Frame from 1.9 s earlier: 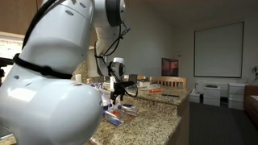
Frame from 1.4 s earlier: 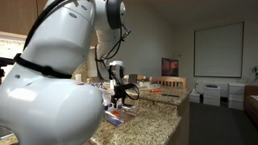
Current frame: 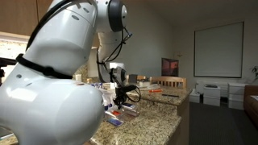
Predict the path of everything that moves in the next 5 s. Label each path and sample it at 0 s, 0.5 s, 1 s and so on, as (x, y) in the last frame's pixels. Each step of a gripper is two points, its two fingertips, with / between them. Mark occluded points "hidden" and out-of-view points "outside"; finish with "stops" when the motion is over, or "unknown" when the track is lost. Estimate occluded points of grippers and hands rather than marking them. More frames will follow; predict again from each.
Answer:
clear plastic bottle with blue cap: (129, 110) (124, 101) (119, 95) (112, 95) (106, 94) hidden hidden hidden hidden hidden hidden
white plastic bag: (98, 97) (98, 97) (98, 97) (98, 97) (98, 97) (96, 96) (95, 95) (93, 94) (99, 95) (101, 97) (101, 97)
gripper: (122, 107)/(120, 109) (122, 98)/(119, 99) (110, 93)/(107, 94) (101, 97)/(98, 98) (97, 95)/(94, 95) (92, 95)/(90, 96) (92, 96)/(87, 96) (94, 91)/(88, 92) (99, 88)/(93, 89) (107, 86)/(100, 87) (114, 90)/(106, 91)

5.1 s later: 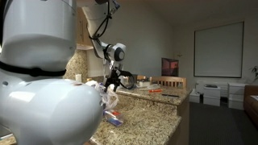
clear bottle with red and blue label: (114, 117) (114, 117) (114, 117) (114, 117) (115, 116) (115, 115) (116, 110) (115, 103) (111, 96) (109, 96) (106, 97)
gripper: (114, 92)/(106, 92) (113, 99)/(104, 101) (110, 103)/(101, 108) (109, 108)/(99, 112) (108, 112)/(101, 115) (108, 111)/(104, 113) (110, 104)/(107, 106) (110, 93)/(107, 95) (102, 89)/(100, 92) (101, 92)/(98, 94) (98, 93)/(96, 95)

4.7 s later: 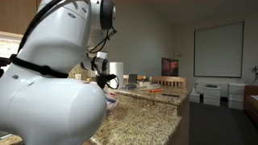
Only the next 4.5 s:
clear bottle with red and blue label: (109, 97) (105, 97) (100, 98) hidden hidden hidden hidden hidden hidden hidden
white plastic bag: (100, 97) (98, 97) (95, 96) (93, 95) (93, 95) (94, 96) stops
gripper: (100, 94)/(98, 95) (96, 92)/(94, 94) (87, 92)/(85, 93) (85, 95)/(83, 96) (87, 93)/(83, 95) (96, 87)/(91, 90) (107, 81)/(102, 84) (113, 85)/(106, 88) (117, 87)/(107, 91) (117, 88)/(107, 92)

